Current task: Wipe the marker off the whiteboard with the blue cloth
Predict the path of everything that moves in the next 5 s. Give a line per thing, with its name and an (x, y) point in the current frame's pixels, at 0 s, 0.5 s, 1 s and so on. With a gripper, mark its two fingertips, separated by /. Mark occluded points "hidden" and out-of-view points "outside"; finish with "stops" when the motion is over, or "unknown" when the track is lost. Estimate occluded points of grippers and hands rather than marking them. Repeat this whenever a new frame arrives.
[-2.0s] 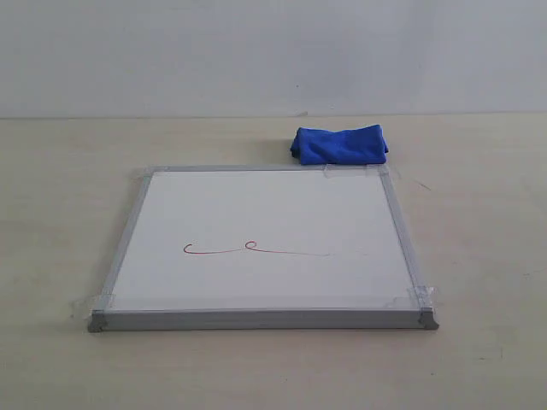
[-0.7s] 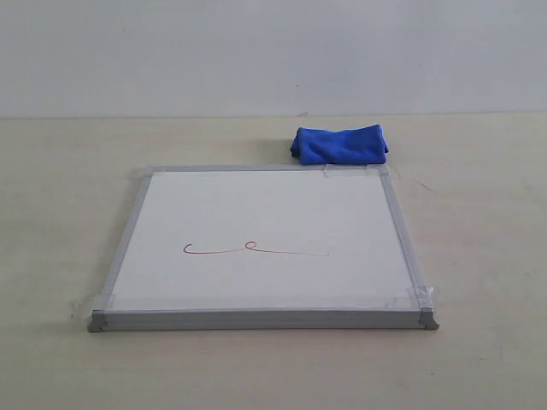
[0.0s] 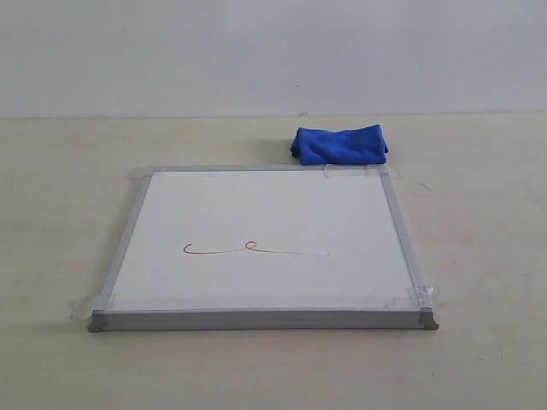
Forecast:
blue cloth: (339, 145) (339, 145) (339, 145) (339, 145) (339, 145) (339, 145) (339, 145) (339, 145) (340, 145) (334, 109) (332, 99)
robot's right gripper: outside outside outside (379, 45)/(379, 45) (344, 94)/(348, 91) (313, 141)/(336, 117) (315, 151)/(339, 122) (315, 157)/(341, 129) (324, 155)/(335, 143) (327, 136)/(330, 132) (309, 83)/(314, 82)

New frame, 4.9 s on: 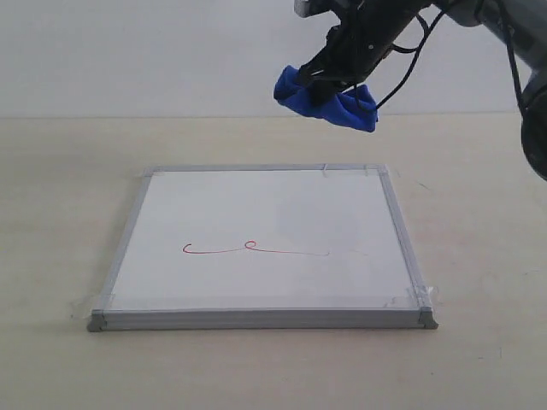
blue cloth: (327, 99) (356, 97) (336, 176) (324, 203) (312, 231) (291, 235) (251, 251) (264, 223) (215, 261) (206, 239) (203, 228)
robot's right gripper: (310, 99)/(314, 97) (336, 92)/(342, 91) (312, 174)/(318, 170) (284, 212)/(289, 208) (293, 233)/(298, 229) (246, 272)/(250, 267) (276, 219)/(280, 216) (268, 211)/(273, 208) (188, 281)/(193, 277) (209, 222)/(213, 218) (166, 256)/(170, 251)

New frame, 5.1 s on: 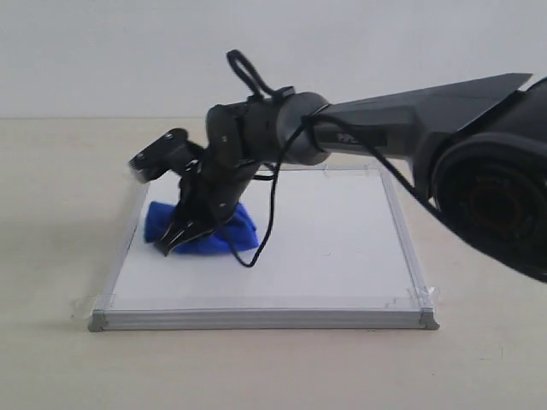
blue cloth: (201, 228) (206, 223) (212, 217) (215, 214) (207, 221) (199, 227) (261, 204) (378, 145) (469, 133) (462, 197) (445, 227)
robot's right gripper: (190, 232)/(194, 228) (230, 221)/(234, 218) (211, 234)/(215, 230) (181, 248)/(186, 244) (196, 202)/(200, 199) (186, 236)/(190, 232) (229, 217)/(234, 214) (344, 110)/(351, 109) (444, 115)/(452, 116) (448, 173)/(455, 176) (423, 220)/(429, 223)

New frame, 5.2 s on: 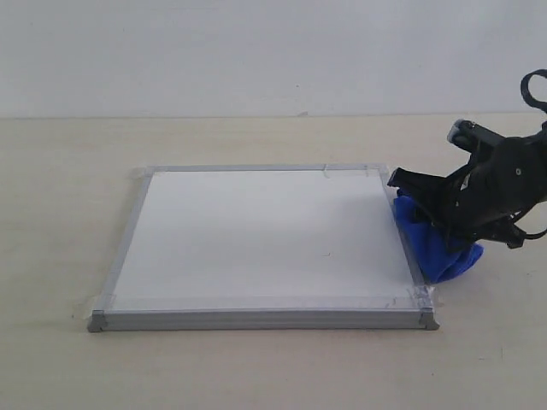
blue cloth: (437, 237) (434, 232) (433, 231) (433, 232) (432, 232) (433, 228) (438, 220) (434, 229) stops
robot's right gripper: (414, 216)/(434, 227) (400, 205)/(444, 226) (427, 177)/(476, 172) (419, 214)/(464, 198) (405, 232)/(446, 214) (421, 227)/(425, 225) (426, 212)/(431, 212) (404, 219)/(451, 219) (455, 137)/(484, 138) outside outside

